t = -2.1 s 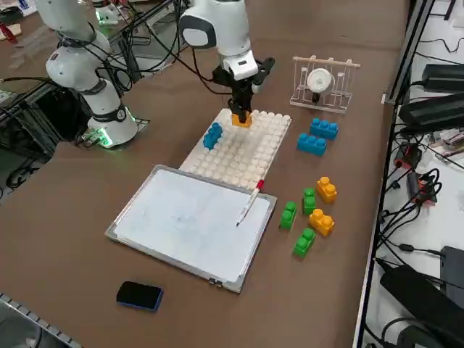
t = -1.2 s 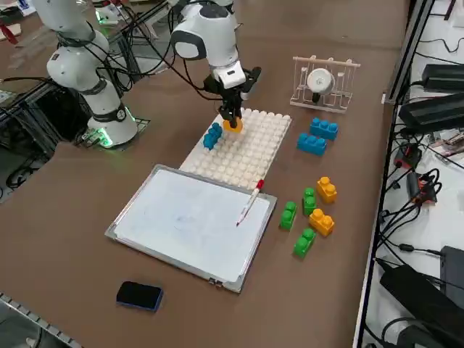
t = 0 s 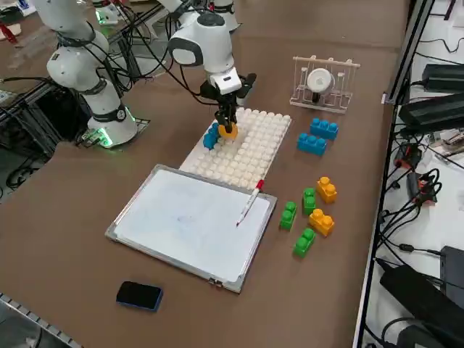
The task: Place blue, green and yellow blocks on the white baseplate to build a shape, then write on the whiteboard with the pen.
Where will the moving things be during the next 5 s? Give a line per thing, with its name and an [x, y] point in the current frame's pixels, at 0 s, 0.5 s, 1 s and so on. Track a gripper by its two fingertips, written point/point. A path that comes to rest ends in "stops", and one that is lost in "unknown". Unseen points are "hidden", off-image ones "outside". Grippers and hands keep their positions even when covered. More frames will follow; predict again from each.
gripper: [230, 131]/[234, 125] [230, 133]/[234, 127] [230, 133]/[234, 127] [231, 133]/[234, 127] [230, 133]/[234, 127] [230, 134]/[234, 128] [230, 136]/[234, 130] [231, 136]/[235, 129] [238, 130]/[247, 114] [249, 119]/[260, 102] [268, 129]/[279, 111]

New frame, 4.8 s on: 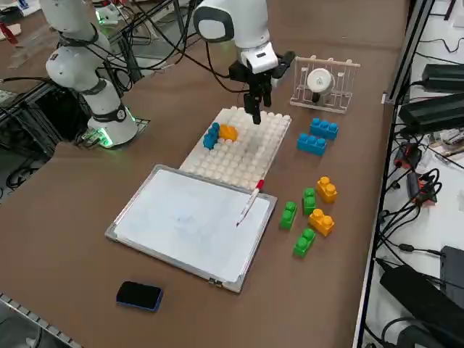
blue block: [311, 144] [311, 144] [311, 144] [311, 144] [311, 144] [311, 144] [311, 144] [311, 144] [312, 144] [312, 141] [309, 126]
gripper: [258, 124]/[269, 107] [281, 132]/[293, 114] [298, 135]/[306, 118] [306, 141]/[315, 124] [307, 148]/[315, 134] [307, 148]/[315, 135] [310, 148]/[317, 136] [309, 149]/[317, 138] [310, 148]/[316, 140] [312, 147]/[316, 140] [310, 131]/[316, 125]

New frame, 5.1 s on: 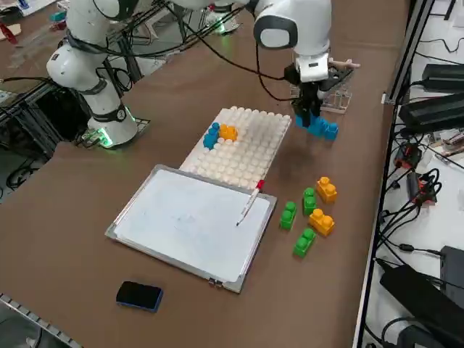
blue block: [309, 123] [289, 117] [271, 120] [256, 126] [249, 130] [242, 134] [237, 137] [236, 138] stops
gripper: [307, 125]/[314, 119] [284, 117]/[294, 114] [265, 118]/[276, 117] [250, 128]/[260, 129] [240, 135]/[250, 138] [234, 133]/[243, 136] [234, 134]/[243, 137] [233, 136]/[242, 138] [232, 137]/[241, 140] stops

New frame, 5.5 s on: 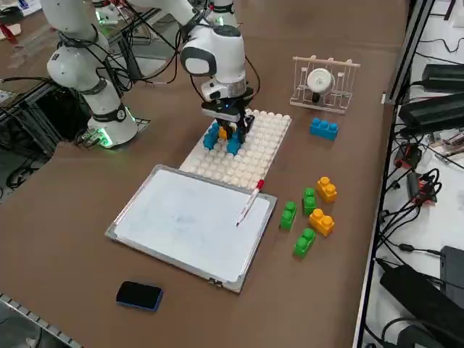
gripper: [232, 140]/[241, 143] [232, 141]/[241, 143] [232, 141]/[241, 143] [226, 139]/[248, 145] [233, 125]/[259, 127] [241, 127]/[268, 121] [265, 134]/[288, 122] [285, 143]/[304, 129] [293, 158]/[310, 141] [302, 170]/[315, 152] [314, 177]/[327, 159]

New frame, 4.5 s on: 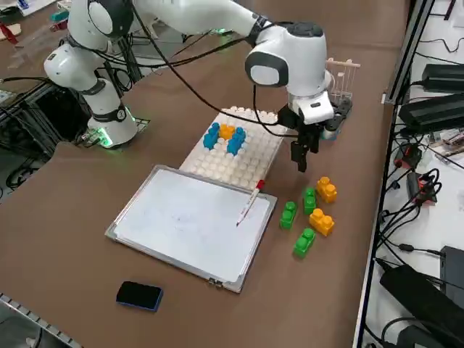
gripper: [302, 170]/[315, 152] [314, 177]/[327, 159] [306, 186]/[323, 170] [301, 189]/[323, 177] [297, 189]/[323, 183] [294, 194]/[320, 191] [292, 199]/[315, 197] [295, 201]/[315, 200] [297, 202]/[317, 200] [298, 202]/[315, 200] [303, 202]/[313, 200]

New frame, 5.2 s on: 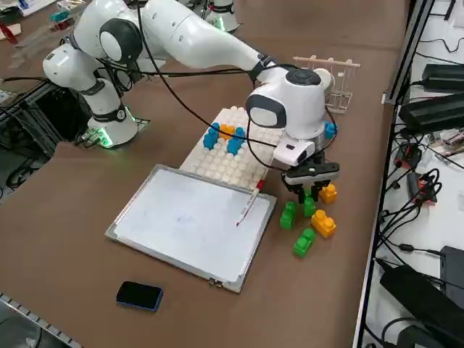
green block: [309, 203] [314, 194] [312, 170] [310, 145] [302, 132] [287, 130] [273, 127] [261, 131] [252, 141] [245, 148] [245, 149]
gripper: [304, 201]/[313, 200] [308, 191]/[318, 189] [309, 164]/[318, 161] [308, 141]/[316, 138] [299, 128]/[308, 127] [289, 120]/[297, 119] [275, 124]/[281, 121] [257, 129]/[262, 124] [247, 140]/[251, 135] [244, 148]/[248, 143] [244, 148]/[248, 143]

